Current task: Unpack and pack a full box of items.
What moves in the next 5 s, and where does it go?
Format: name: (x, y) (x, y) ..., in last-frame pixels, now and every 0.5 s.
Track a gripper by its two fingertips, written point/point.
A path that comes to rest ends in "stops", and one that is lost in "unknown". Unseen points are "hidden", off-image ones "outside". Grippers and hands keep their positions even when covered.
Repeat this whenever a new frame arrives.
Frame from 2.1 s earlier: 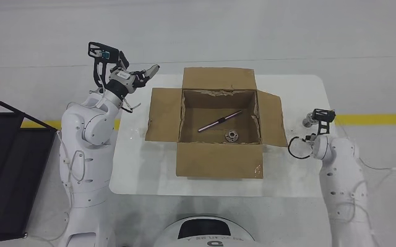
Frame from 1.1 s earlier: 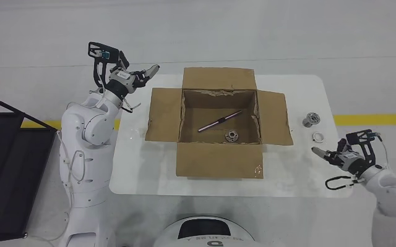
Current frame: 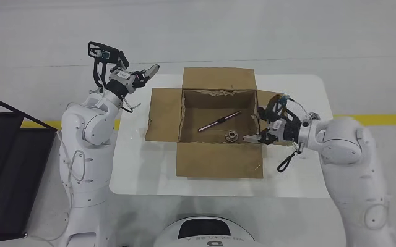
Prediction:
round metal flange: (231, 136) (231, 136) (231, 136) (231, 135) (230, 131) (225, 117) (236, 119) (277, 129) (304, 140) (299, 143) (296, 144)
robot's right gripper: (242, 141)/(258, 110) (222, 135)/(235, 110) (225, 142)/(240, 118) (228, 138)/(237, 126) (230, 130)/(233, 125) (223, 115)/(227, 111) (227, 112)/(232, 108) (273, 116)/(279, 113) (306, 137)/(311, 137) (297, 139)/(302, 140) (295, 141)/(300, 142)

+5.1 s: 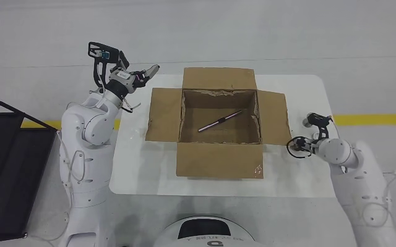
robot's right gripper: (295, 141)/(300, 142) (291, 130)/(317, 137) (280, 138)/(313, 127) (261, 128)/(297, 103) (227, 121)/(257, 103) (210, 123)/(240, 108) (209, 138)/(234, 123) (208, 128)/(224, 119) (209, 124)/(227, 113) (208, 125)/(231, 115) (204, 115)/(233, 108)

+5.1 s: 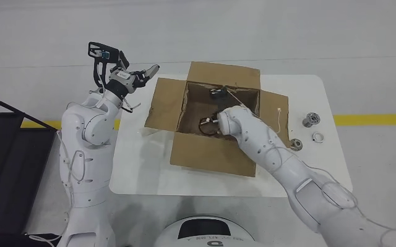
metal rod with black band: hidden hidden hidden hidden (224, 123) (228, 125) (233, 128) stops
robot's right gripper: (207, 117)/(237, 110) (207, 122)/(237, 116) (210, 113)/(235, 114) (210, 116)/(236, 117) (219, 120)/(230, 120) (217, 114)/(227, 115) (230, 118)/(231, 118) (217, 119)/(242, 119) (211, 120)/(243, 124) (219, 121)/(240, 129) (227, 128)/(237, 133)

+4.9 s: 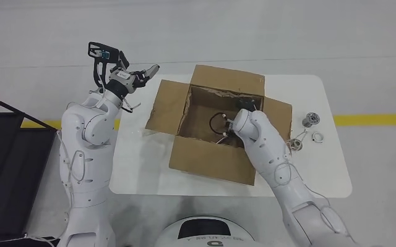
metal rod with black band: (235, 129) (231, 126) (228, 126) (228, 126) (228, 126) (227, 125) (227, 124) (227, 124) (227, 123) (226, 123) (225, 117)
robot's right gripper: (225, 127)/(238, 133) (230, 126)/(232, 127) (231, 124)/(232, 125) (221, 123)/(235, 128) (223, 126)/(229, 128) (228, 122)/(228, 122) (228, 124)/(234, 126) (220, 124)/(229, 126) (220, 125)/(229, 126) (223, 124)/(226, 125) (222, 118)/(225, 119)

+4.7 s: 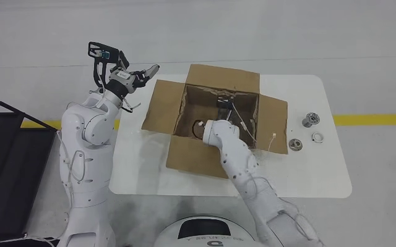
metal rod with black band: (226, 122) (225, 114) (263, 113) (286, 123) (304, 136) (306, 145) (304, 153) (302, 153) stops
robot's right gripper: (223, 124)/(226, 125) (222, 112)/(225, 112) (256, 106)/(259, 107) (311, 126)/(313, 128) (308, 134)/(309, 137) (306, 146)/(308, 148) (306, 148)/(308, 151) (303, 149)/(305, 151) (302, 147)/(307, 156) (304, 144)/(311, 157) (313, 128)/(323, 149)

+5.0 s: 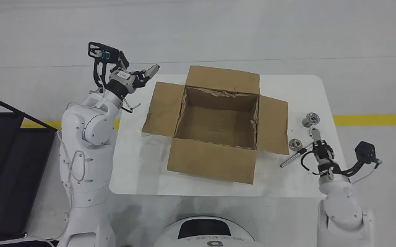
robot's right gripper: (313, 128)/(323, 149) (303, 126)/(315, 145) (228, 106)/(262, 107) (210, 115)/(243, 115) (214, 130)/(229, 129) (207, 131)/(238, 131) (207, 138)/(239, 136) (210, 142)/(238, 139) (228, 131)/(228, 131) (228, 133)/(228, 133) (231, 147)/(233, 146)

